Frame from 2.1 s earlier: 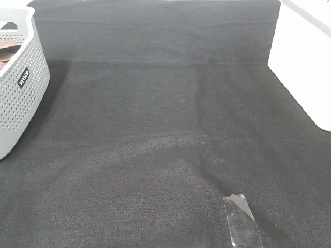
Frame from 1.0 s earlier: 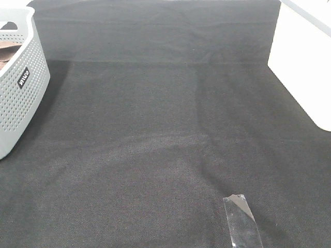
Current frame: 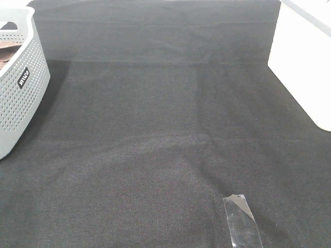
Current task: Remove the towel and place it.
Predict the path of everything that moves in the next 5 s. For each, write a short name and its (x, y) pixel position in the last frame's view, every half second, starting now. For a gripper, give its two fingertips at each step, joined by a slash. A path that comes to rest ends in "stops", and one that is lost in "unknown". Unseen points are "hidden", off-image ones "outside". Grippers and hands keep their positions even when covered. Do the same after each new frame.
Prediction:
brown towel: (7, 53) (7, 53) (7, 53) (7, 53) (7, 53) (7, 53) (7, 53) (7, 53) (7, 53) (7, 51) (7, 45)

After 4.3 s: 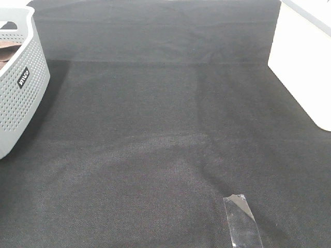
brown towel: (7, 53) (7, 47) (8, 42) (8, 35) (67, 40) (111, 52) (113, 51) (116, 50) (126, 44) (143, 41) (171, 51)
right gripper: outside outside outside (309, 104)/(328, 69) (232, 68)/(249, 39) (187, 70)/(197, 50) (150, 81)/(165, 61) (160, 76)/(162, 73) (181, 48)/(182, 45) outside outside

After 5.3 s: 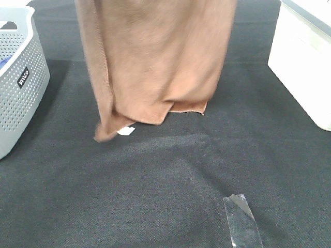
brown towel: (155, 54) (155, 45) (148, 32) (162, 29) (163, 33) (158, 35) (147, 44) (153, 111) (158, 145) (158, 161) (158, 176)
right gripper: outside outside outside outside outside outside (238, 10)/(242, 12) (273, 110)/(277, 114) (295, 176)/(299, 181) (297, 213)/(301, 217) (298, 246)/(302, 247)

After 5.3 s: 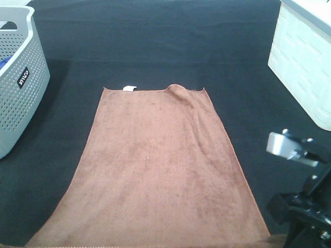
left gripper: outside outside outside outside outside (18, 148)/(71, 154) (36, 108)/(76, 112) (67, 98)/(98, 98) (82, 101)/(109, 101) (90, 102)/(114, 101) (100, 100)/(122, 99)
right gripper: outside outside outside outside outside (269, 109)/(302, 116) (264, 70)/(296, 79) (234, 80)/(258, 89) (215, 89)/(235, 99) (199, 92)/(217, 100) (191, 93)/(208, 97)

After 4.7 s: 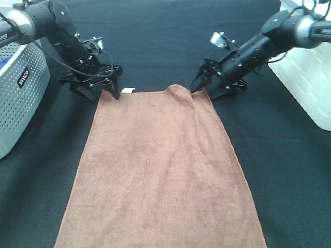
brown towel: (160, 178) (160, 178) (160, 178) (161, 172) (163, 162) (164, 155) (164, 157) (163, 162) stops
left gripper: (94, 101)/(117, 99) (106, 100)/(125, 99) (115, 103)/(118, 102) (114, 88)/(117, 87) (115, 67)/(118, 66) (115, 53)/(118, 51) (115, 56)/(118, 54) (116, 65)/(119, 63) (114, 64)/(122, 62) outside outside
right gripper: (191, 92)/(209, 99) (191, 94)/(206, 96) (200, 96)/(202, 97) (210, 83)/(212, 84) (215, 57)/(217, 59) (215, 40)/(217, 42) (215, 46)/(217, 48) (213, 58)/(216, 60) (210, 57)/(218, 61) outside outside

